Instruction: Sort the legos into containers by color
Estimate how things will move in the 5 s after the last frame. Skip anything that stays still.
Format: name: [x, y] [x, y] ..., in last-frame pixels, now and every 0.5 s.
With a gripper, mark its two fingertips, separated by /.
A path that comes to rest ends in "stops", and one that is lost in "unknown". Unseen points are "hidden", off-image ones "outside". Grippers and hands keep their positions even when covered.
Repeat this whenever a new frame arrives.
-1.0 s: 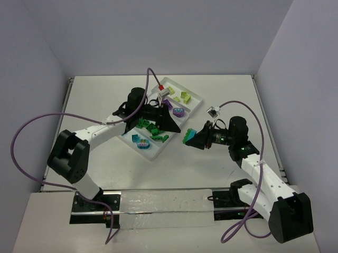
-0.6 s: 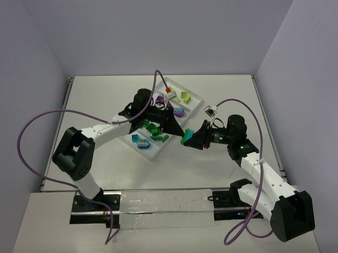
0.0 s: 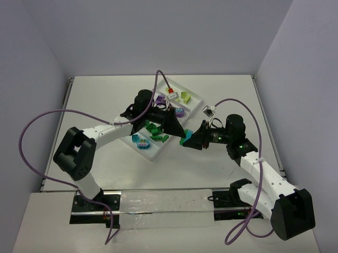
green lego piece: [184, 137] [184, 137] [175, 135] [156, 120] [144, 121] [143, 125] [144, 126] [144, 126] hidden hidden [144, 126]
turquoise lego brick: [187, 137] [187, 137] [190, 133] [191, 132] [191, 131] [191, 131] [185, 130] [156, 126] [133, 129] [129, 131] [127, 132]
robot's left gripper: [186, 134]/[186, 136] [186, 134]/[186, 136] [177, 133]/[177, 134] [154, 113]/[158, 112] [141, 119]/[145, 117] [138, 122]/[149, 116] [136, 113]/[149, 107] [118, 104]/[132, 97] [90, 99]/[104, 88] [94, 104]/[108, 94] [94, 104]/[109, 94]
robot's right gripper: [183, 143]/[184, 141] [182, 143]/[184, 141] [184, 139]/[187, 137] [185, 137]/[188, 135] [185, 137]/[188, 135] [185, 137]/[188, 135] [185, 137]/[187, 136] [150, 135]/[154, 133] [132, 136]/[137, 134] [124, 136]/[134, 131] [130, 135]/[143, 128]

